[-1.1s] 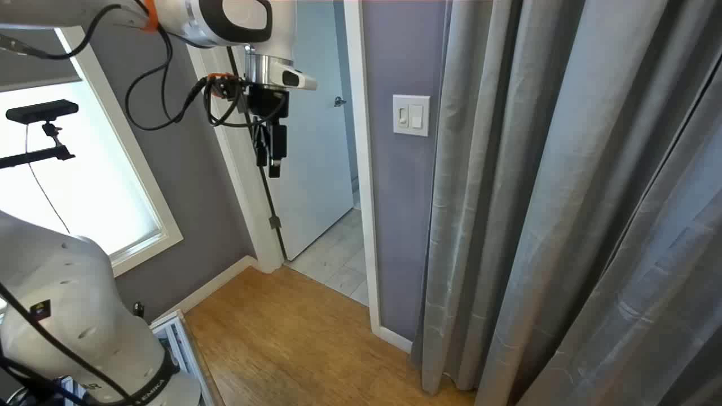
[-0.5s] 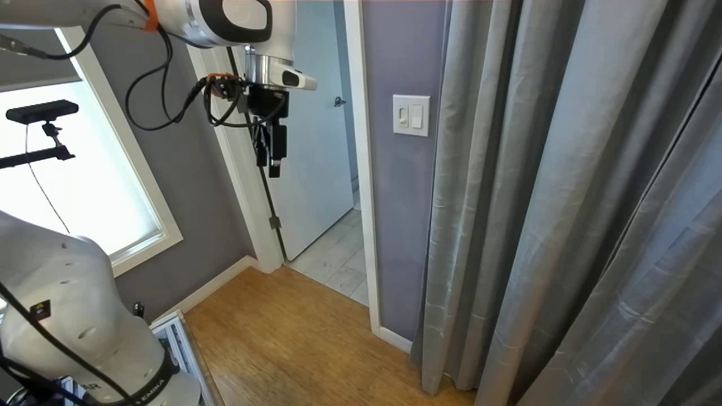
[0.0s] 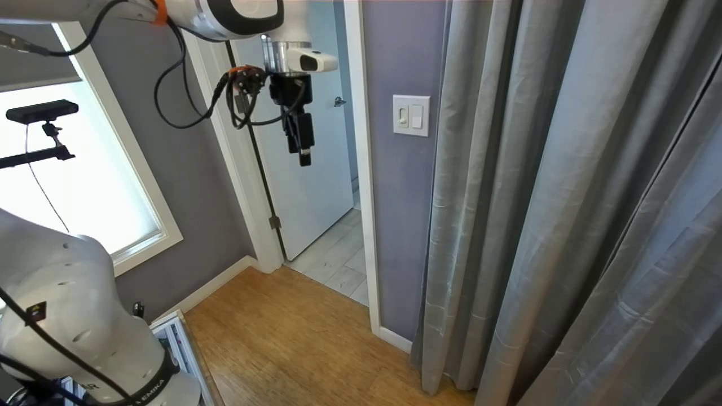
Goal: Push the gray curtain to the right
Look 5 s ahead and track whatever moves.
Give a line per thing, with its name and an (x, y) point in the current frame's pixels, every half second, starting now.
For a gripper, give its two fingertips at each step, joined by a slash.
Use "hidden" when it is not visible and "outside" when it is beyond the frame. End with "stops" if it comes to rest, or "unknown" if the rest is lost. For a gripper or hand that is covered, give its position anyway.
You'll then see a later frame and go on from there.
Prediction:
gray curtain: (573, 201) (573, 201) (573, 201) (573, 201) (573, 201) (577, 202) (580, 203) (587, 206) (604, 218) (625, 228) (622, 227)
gripper: (306, 166)/(295, 155) (373, 115)/(363, 101) (416, 76)/(405, 64) (425, 68)/(411, 56) (449, 49)/(430, 36) (470, 42)/(458, 35) (480, 40)/(479, 40) (500, 35)/(499, 35) (588, 15)/(587, 15) outside (631, 0)/outside

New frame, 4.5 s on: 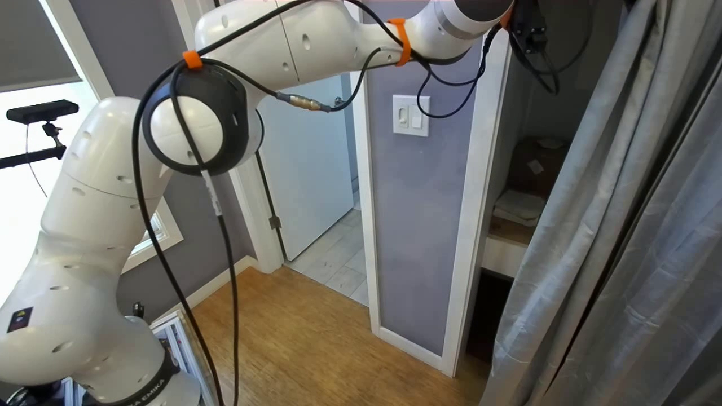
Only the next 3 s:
gray curtain: (626, 229) (621, 227) (616, 224) (610, 216) (595, 207) (580, 203) (573, 202)
gripper: outside (631, 0)/outside outside (590, 41)/(580, 30) (520, 62)/(506, 45) (458, 79)/(446, 66) (397, 83)/(382, 75)

